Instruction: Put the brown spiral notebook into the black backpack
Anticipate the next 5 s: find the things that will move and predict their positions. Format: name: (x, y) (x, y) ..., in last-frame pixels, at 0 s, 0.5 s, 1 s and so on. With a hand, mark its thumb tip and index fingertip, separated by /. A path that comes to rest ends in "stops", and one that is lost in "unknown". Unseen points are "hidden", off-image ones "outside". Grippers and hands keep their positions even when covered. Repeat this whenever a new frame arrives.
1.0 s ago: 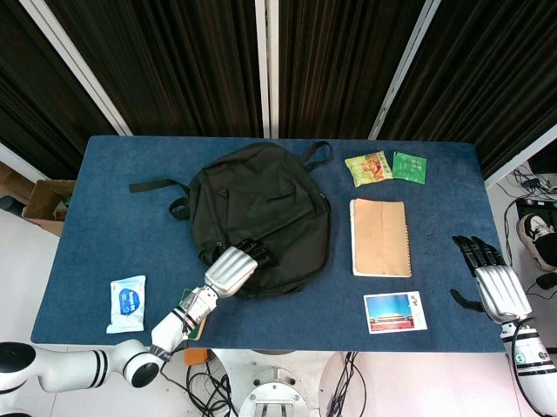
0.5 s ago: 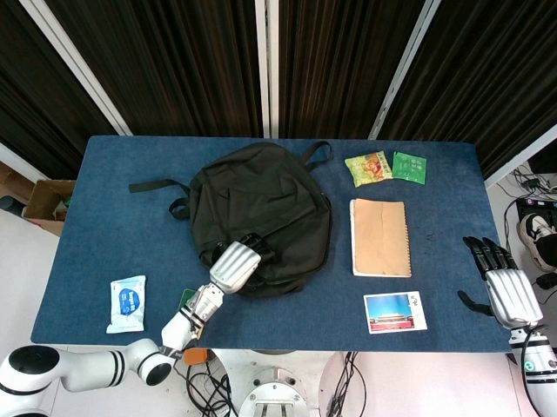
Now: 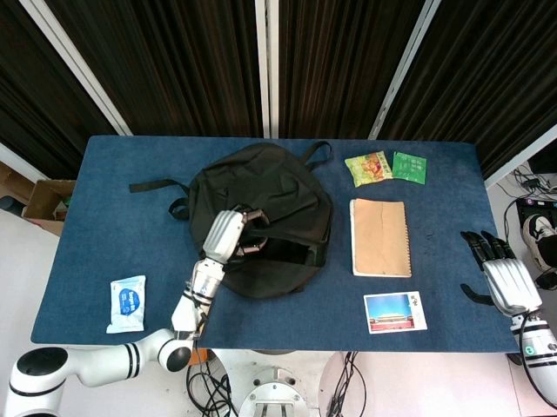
brown spiral notebook: (380, 238) (380, 238) (380, 238) (373, 235) (365, 231) (360, 225) (356, 213) (350, 204) (350, 204) (367, 231) (353, 248)
left robot hand: (264, 242)/(266, 221) (230, 208)/(229, 183) (222, 201)/(222, 180) (217, 197)/(217, 178) (211, 194)/(210, 176) (210, 193)/(209, 175) (209, 193)/(209, 175) (205, 191)/(205, 173) (202, 191)/(201, 172) (205, 194)/(205, 174) (207, 191)/(208, 171)
right robot hand: (461, 285)/(461, 233) (450, 263)/(439, 216) (425, 260)/(407, 218) (394, 260)/(373, 224) (373, 261)/(351, 229) (360, 254)/(339, 225) (350, 240)/(329, 213) (336, 228)/(324, 209) (339, 228)/(332, 212) (363, 244)/(359, 232) (359, 265)/(354, 258)

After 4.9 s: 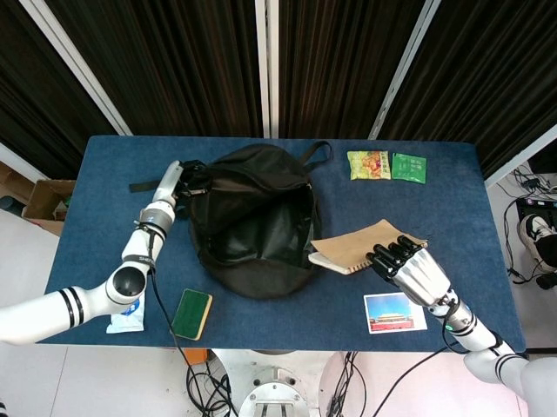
brown spiral notebook: (366, 248) (303, 251) (273, 239) (274, 229) (276, 223) (273, 223) stops
left robot hand: (206, 191)/(207, 171) (208, 189)/(210, 169) (210, 189)/(213, 170) (206, 190)/(210, 171) (202, 191)/(206, 171) (199, 193)/(204, 173) (196, 194)/(200, 174) (191, 194)/(197, 173) (191, 202)/(197, 180) (229, 242)/(238, 214) (219, 248)/(222, 200)
right robot hand: (372, 263)/(367, 255) (309, 274)/(302, 268) (271, 256)/(264, 249) (268, 245)/(260, 238) (269, 241)/(260, 232) (265, 237)/(255, 228) (269, 229)/(260, 215) (278, 227)/(269, 210) (319, 256)/(298, 217) (411, 269)/(410, 219) (462, 269)/(476, 216)

